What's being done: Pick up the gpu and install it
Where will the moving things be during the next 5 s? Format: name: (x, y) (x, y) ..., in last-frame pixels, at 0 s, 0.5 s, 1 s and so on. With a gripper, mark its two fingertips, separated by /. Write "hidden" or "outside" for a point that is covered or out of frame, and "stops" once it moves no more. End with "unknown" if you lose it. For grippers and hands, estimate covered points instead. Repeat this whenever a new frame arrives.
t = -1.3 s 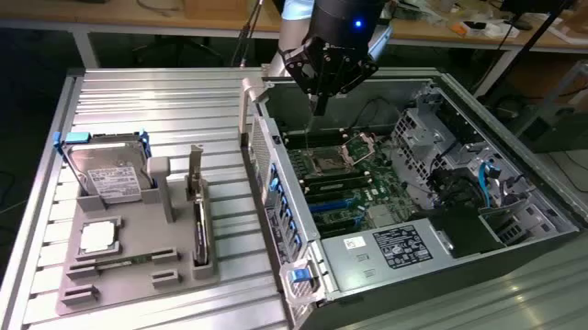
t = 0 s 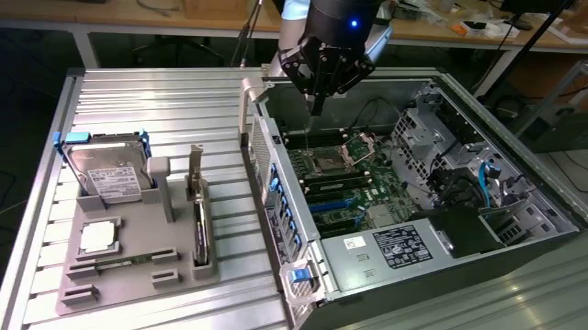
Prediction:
gripper: (314, 111)/(313, 111) (310, 111)/(310, 111) (308, 111)/(308, 111) (307, 111)/(306, 111) (307, 111)/(306, 111) (307, 111)/(306, 111) (305, 111)/(305, 111) (303, 111)/(303, 111) (302, 111)/(301, 111) (299, 112)/(299, 112) (296, 112)/(296, 112)

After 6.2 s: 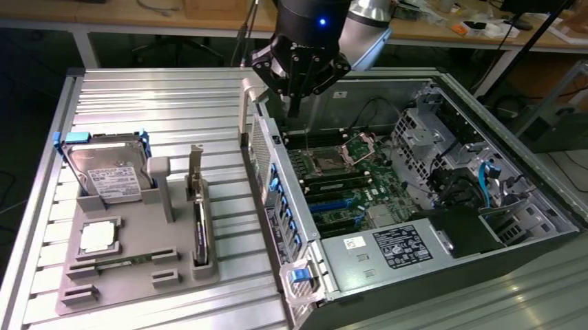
gripper: (291, 112)/(290, 112) (288, 113)/(287, 113) (285, 113)/(285, 113) (281, 114)/(281, 114) (278, 114)/(278, 114) (275, 115)/(275, 115) (272, 115)/(272, 115) (270, 116)/(270, 116) stops

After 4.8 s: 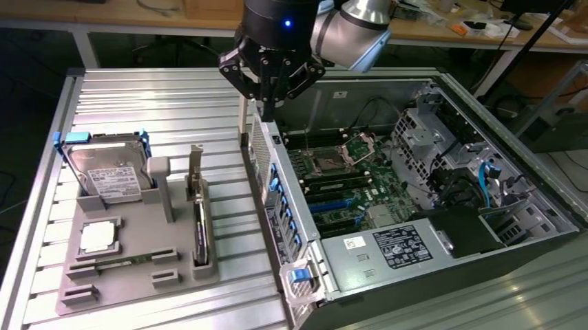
gripper: (267, 117)/(266, 117) (265, 117)/(265, 117) (264, 118)/(263, 118) (262, 119)/(262, 119) (260, 119)/(259, 119) (256, 121)/(255, 121) (252, 123)/(251, 123) (248, 124)/(248, 124) (245, 125)/(245, 125) (242, 126)/(242, 126) (239, 127)/(238, 127)

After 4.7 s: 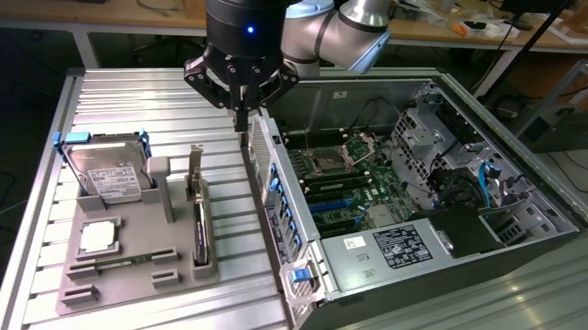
gripper: (241, 126)/(241, 126) (238, 127)/(237, 127) (234, 129)/(234, 129) (231, 130)/(231, 130) (228, 132)/(227, 132) (224, 133)/(224, 133) (220, 136)/(219, 136) (216, 137)/(215, 137) (212, 139)/(212, 139) (207, 140)/(207, 140) (201, 141)/(201, 141)

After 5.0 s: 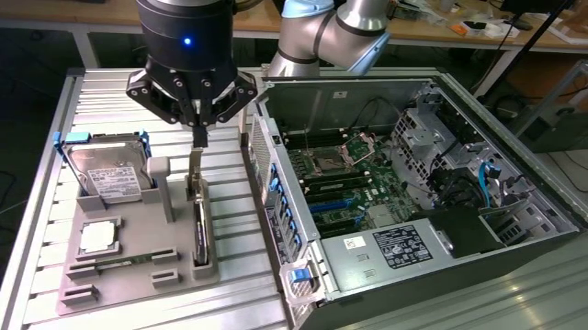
gripper: (201, 141)/(201, 141) (197, 143)/(197, 143) (191, 145)/(191, 145) (190, 148)/(190, 148) stops

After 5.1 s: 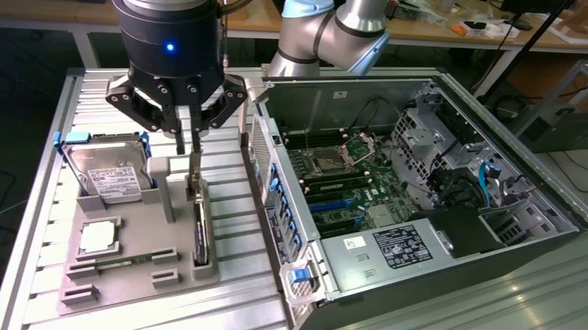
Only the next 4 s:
gripper: (193, 147)/(187, 148) (203, 146)/(176, 148) (211, 144)/(167, 147) stops

